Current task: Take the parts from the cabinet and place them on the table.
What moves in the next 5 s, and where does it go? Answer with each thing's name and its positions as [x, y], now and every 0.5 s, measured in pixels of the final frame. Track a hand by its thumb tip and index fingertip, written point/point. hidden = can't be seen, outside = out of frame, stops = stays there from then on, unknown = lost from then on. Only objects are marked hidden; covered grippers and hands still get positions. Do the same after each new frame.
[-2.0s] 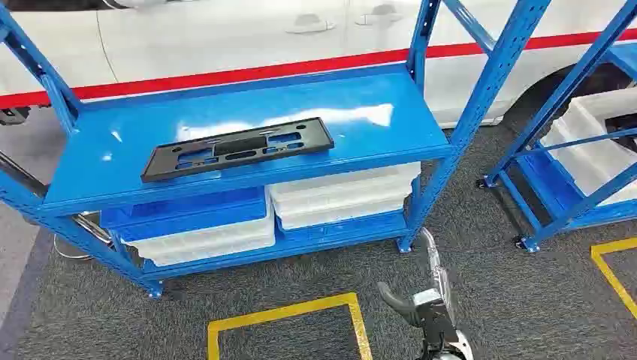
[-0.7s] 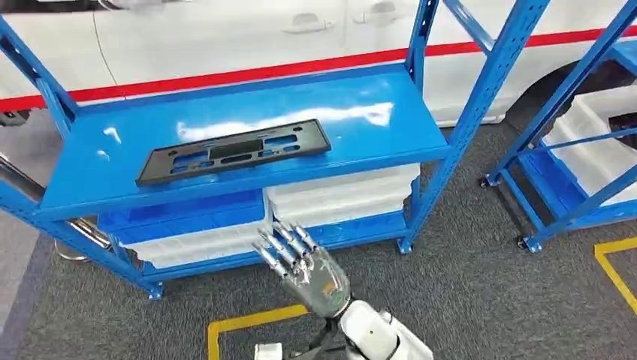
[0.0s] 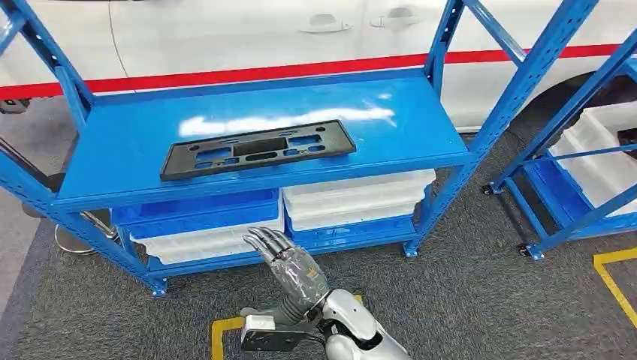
black license plate holder: [259, 149] [286, 148] [309, 147] [315, 154] [320, 160] [308, 209] [320, 233] [306, 230] [291, 221] [277, 212] [279, 214]
right robot hand: [242, 312]/[244, 237] [246, 299]/[253, 225] [256, 285]/[265, 214] [285, 268]/[291, 204] [314, 252]/[317, 194] [316, 253]/[320, 195] [317, 255]/[321, 194] [318, 251]/[320, 192] [311, 246]/[309, 200] [304, 241]/[298, 209] [311, 239]/[309, 216]

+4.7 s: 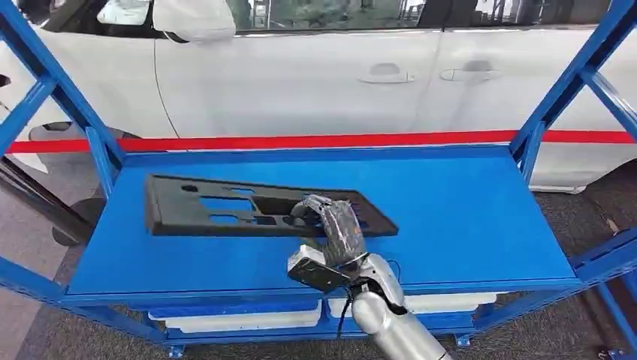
black license plate holder: [271, 209] [285, 218] [301, 224] [321, 219] [332, 219] [331, 219] [333, 220] [328, 226] [316, 236] [302, 245] [293, 259]
right robot hand: [302, 240]/[294, 212] [317, 239]/[318, 219] [333, 239]/[341, 226] [349, 242]/[354, 231] [355, 242]/[359, 232] [356, 244]/[360, 235] [357, 247]/[361, 238] [355, 252]/[359, 243] [348, 258]/[353, 248] [340, 263]/[346, 254] [335, 274]/[342, 263]

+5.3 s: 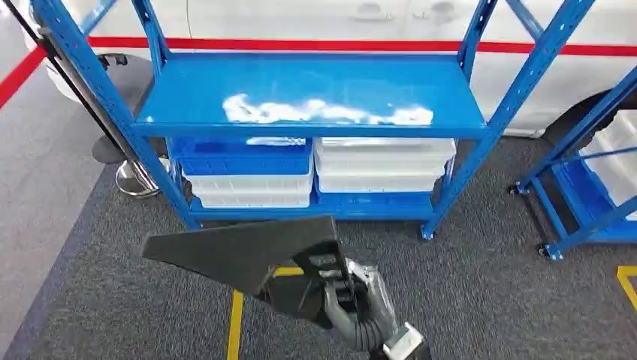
black license plate holder: [282, 276] [289, 279] [316, 292] [333, 306] [386, 313] [445, 310] [445, 300] [438, 296] [422, 292] [415, 291] [414, 291]
right robot hand: [329, 287]/[338, 272] [334, 288]/[342, 273] [354, 305]/[361, 290] [370, 322]/[377, 308] [405, 333]/[414, 319] [445, 338]/[455, 320] [450, 332]/[461, 316] [445, 328]/[458, 313] [431, 323]/[443, 308] stops

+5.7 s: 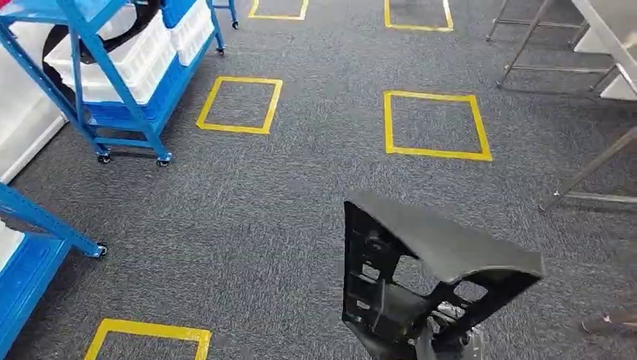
black license plate holder: [413, 291] [410, 288] [407, 286] [399, 287] [392, 288] [388, 289] [388, 290] [382, 290] [380, 289] [379, 288] [392, 284]
right robot hand: [428, 322]/[439, 308] [427, 319]/[437, 304] [425, 316]/[434, 301] [420, 317]/[430, 302] [415, 317]/[425, 302] [412, 319]/[422, 304] [412, 322]/[422, 306] [408, 320]/[418, 304] [408, 318]/[418, 303] [409, 317]/[419, 303] [423, 309]/[434, 295]

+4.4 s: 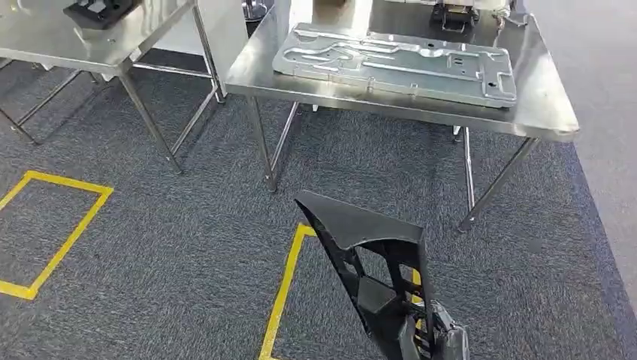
black license plate holder: [380, 287] [376, 290] [456, 257] [481, 233] [506, 210] [520, 196] [514, 193] [504, 190] [501, 196] [491, 195] [475, 189]
right robot hand: [409, 317]/[419, 303] [408, 316]/[419, 301] [482, 282]/[496, 271] [496, 253]/[509, 237] [511, 224]/[522, 203] [520, 207]/[530, 183] [516, 204]/[526, 182] [506, 201]/[514, 178] [496, 204]/[503, 180] [475, 202]/[480, 179] [455, 197]/[461, 173]

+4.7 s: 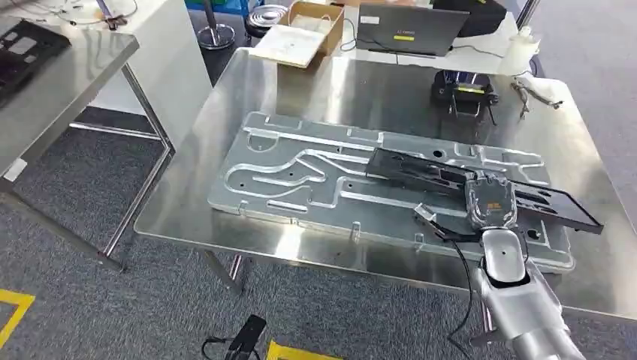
black license plate holder: [482, 189] [470, 189] [459, 194] [471, 194] [476, 193] [476, 185] [473, 168] [467, 143] [458, 117] [448, 94] [438, 73]
right robot hand: [464, 198]/[468, 175] [450, 196]/[457, 172] [419, 195]/[427, 146] [407, 194]/[426, 146] [400, 195]/[423, 147] [394, 194]/[414, 144] [384, 191]/[404, 140] [380, 194]/[401, 142] [379, 195]/[402, 146] [395, 230]/[421, 181] [415, 273]/[444, 223]

